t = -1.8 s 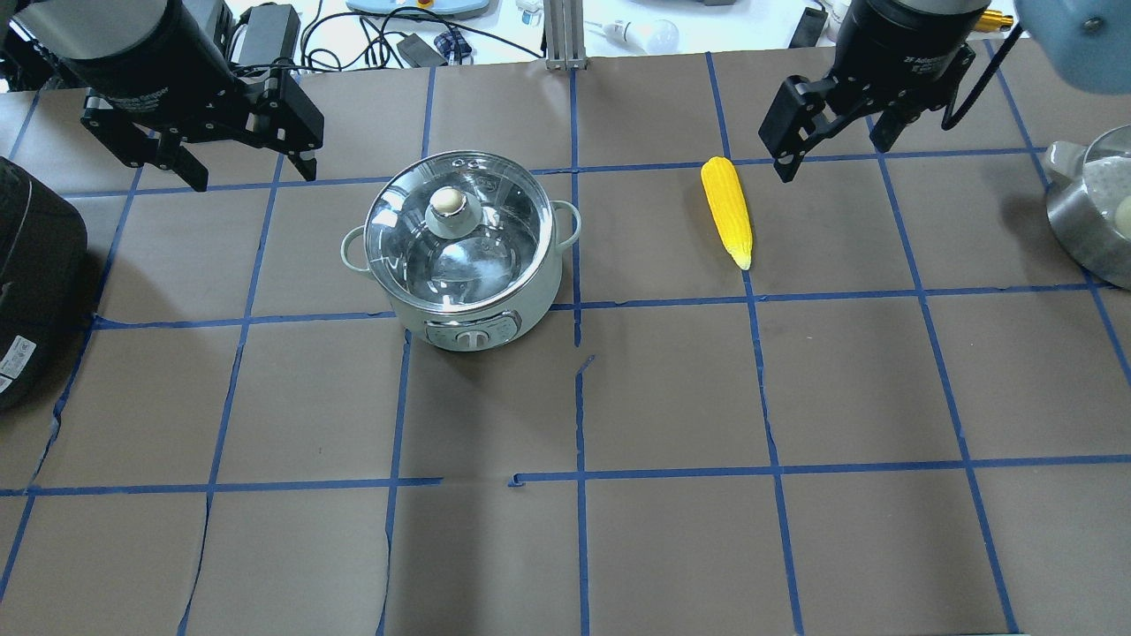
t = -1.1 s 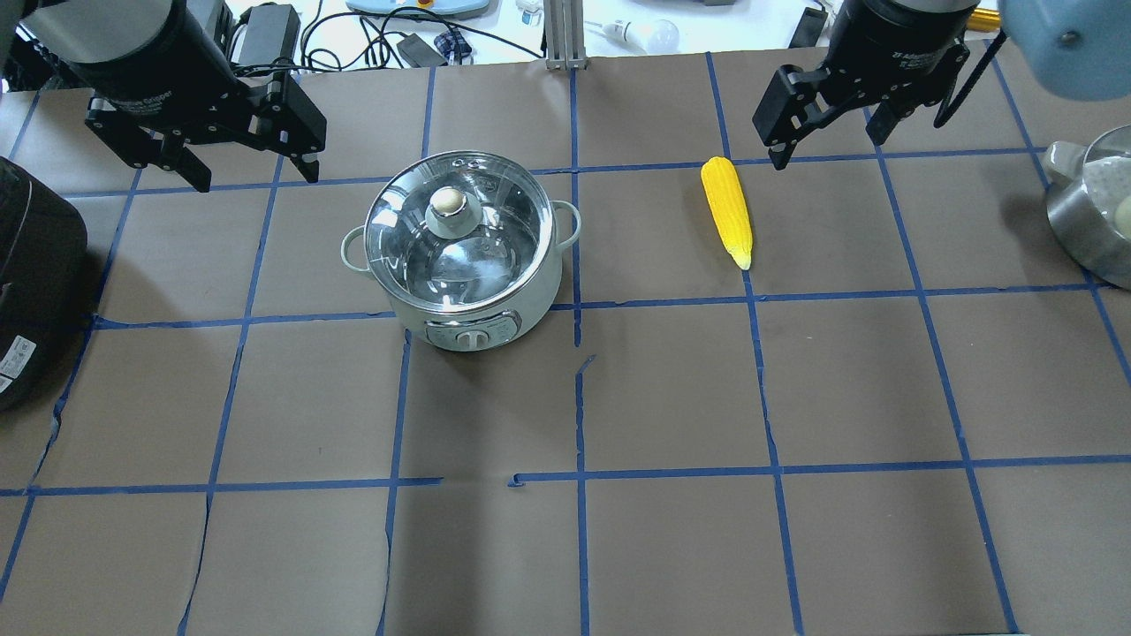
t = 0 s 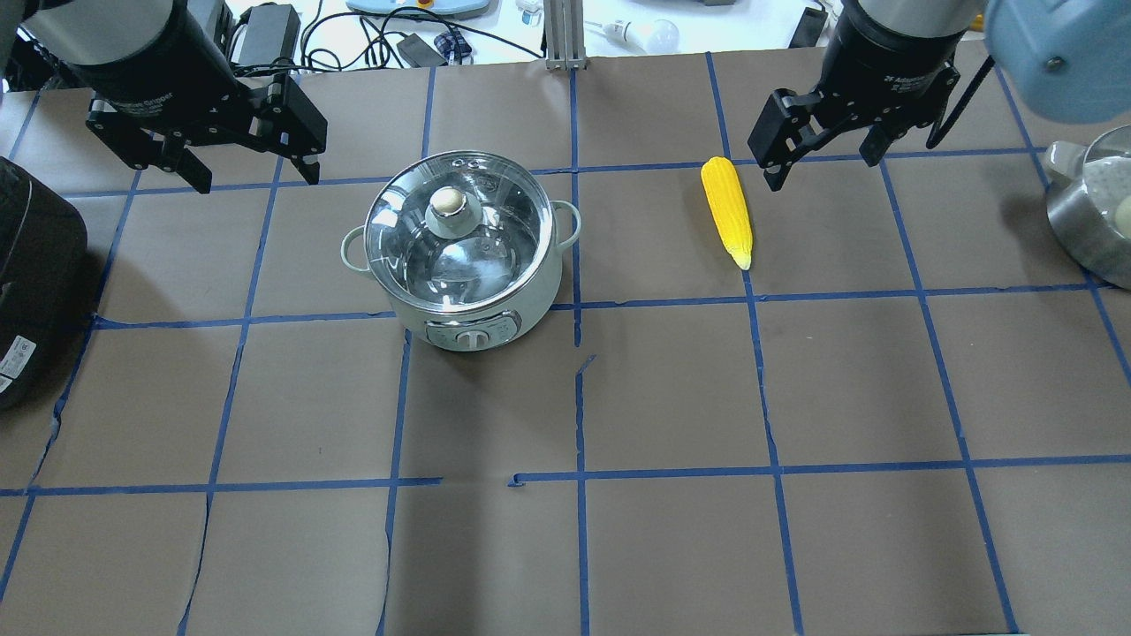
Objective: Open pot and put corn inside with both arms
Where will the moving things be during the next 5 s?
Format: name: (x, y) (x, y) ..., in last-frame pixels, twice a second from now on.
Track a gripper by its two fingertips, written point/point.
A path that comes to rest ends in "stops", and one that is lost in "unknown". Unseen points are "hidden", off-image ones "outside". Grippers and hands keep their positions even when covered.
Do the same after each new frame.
robot's left gripper: (214, 186)/(312, 176) (215, 185)/(314, 175) (217, 186)/(315, 176) (217, 187)/(315, 177) (217, 187)/(315, 177) (217, 186)/(315, 176) (217, 186)/(315, 176) (233, 164)/(327, 154) (360, 149)/(440, 143) (400, 167)/(474, 163) (408, 186)/(480, 182)

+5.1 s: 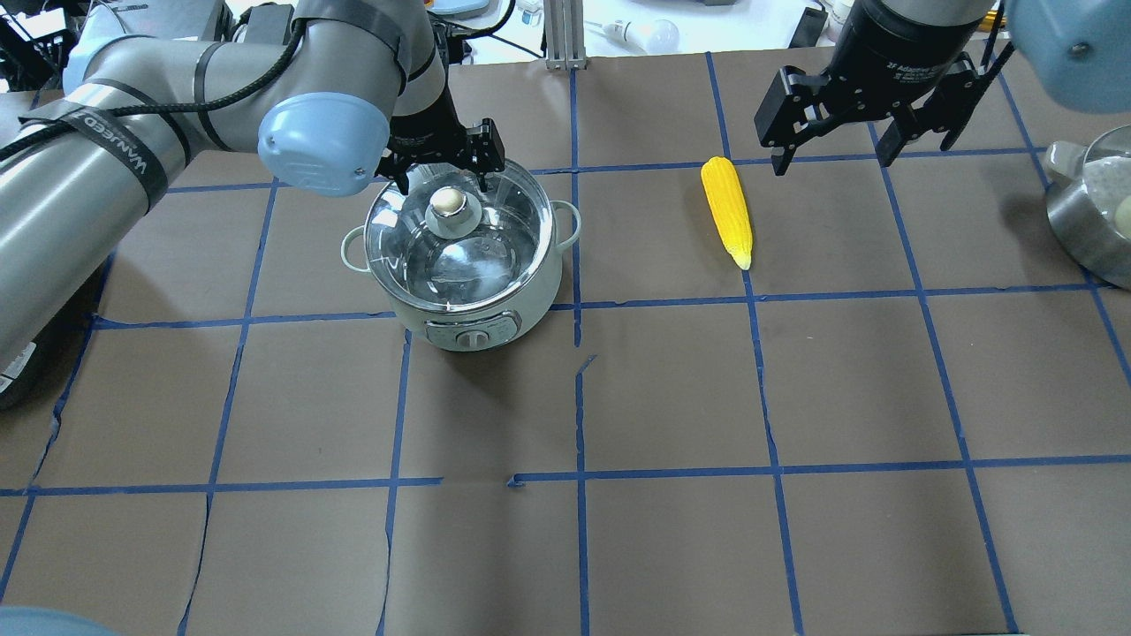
glass pot lid: (458, 230) (458, 230) (458, 230) (456, 230) (384, 229) (305, 228) (227, 226) (222, 244) (235, 267) (240, 280) (243, 292)
robot's left gripper: (409, 187)/(481, 183) (412, 199)/(482, 196) (423, 204)/(475, 202) (431, 204)/(468, 203) (410, 183)/(449, 181) (302, 162)/(341, 159) (187, 186)/(225, 187) (195, 232)/(229, 233) (208, 249)/(241, 251) (214, 264)/(246, 264) (213, 284)/(245, 283)
robot's right gripper: (782, 166)/(878, 159) (778, 165)/(873, 158) (779, 170)/(874, 163) (778, 170)/(873, 163) (776, 171)/(871, 164) (772, 172)/(864, 166) (749, 166)/(822, 162) (736, 166)/(794, 164) (715, 181)/(769, 180) (711, 210)/(756, 209) (720, 210)/(746, 209)

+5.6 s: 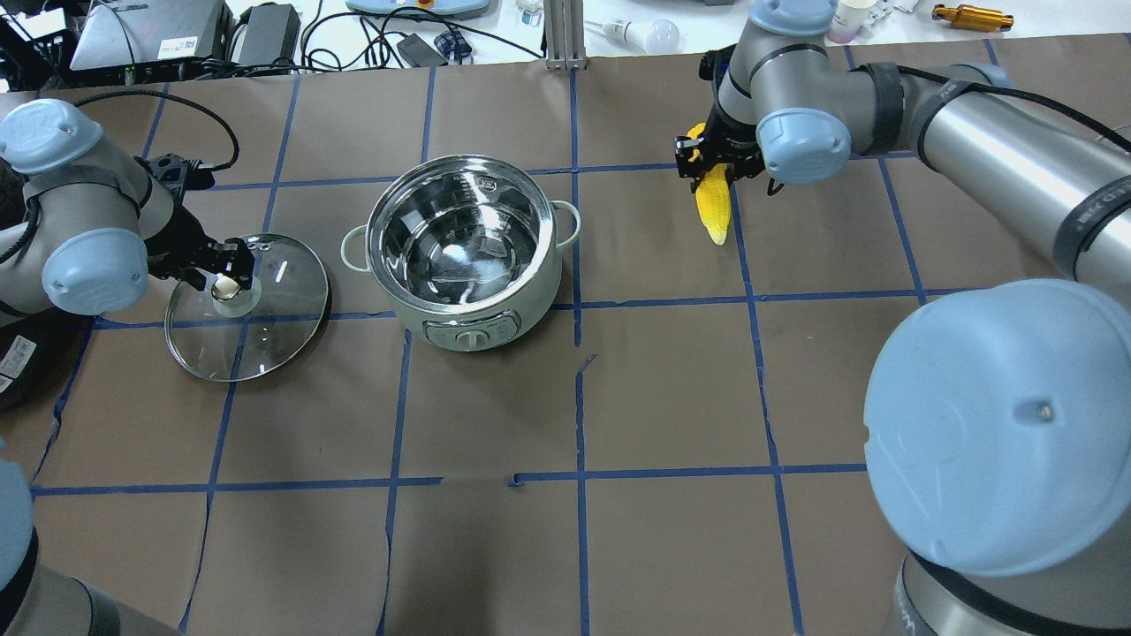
yellow corn cob: (710, 184) (553, 209) (492, 238) (463, 249) stops
robot's left gripper: (190, 277)/(252, 275) (157, 240)/(226, 239) (108, 208)/(188, 208) (95, 211)/(179, 211) (124, 199)/(207, 199) (136, 195)/(221, 195) (137, 195)/(222, 194) (136, 196)/(222, 195) (143, 192)/(230, 191) (206, 186)/(299, 181) (235, 160)/(328, 158)
robot's right gripper: (643, 180)/(671, 181) (544, 203)/(568, 203) (483, 232)/(508, 232) (456, 242)/(481, 242) (453, 241)/(477, 241) (436, 229)/(503, 228) (516, 182)/(591, 178) (683, 150)/(767, 147) (784, 166)/(874, 161) (794, 160)/(886, 155) (793, 157)/(885, 152)

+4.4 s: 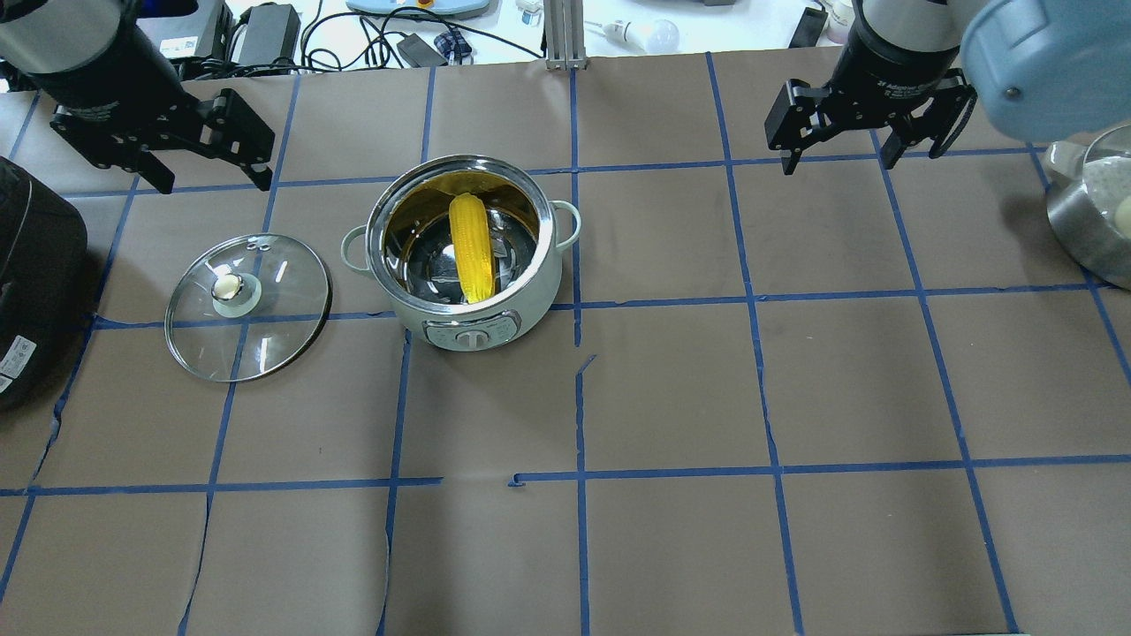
robot's left gripper: (190, 187)/(282, 182) (229, 169)/(323, 167) (247, 162)/(338, 160) (267, 182)/(354, 179) stops

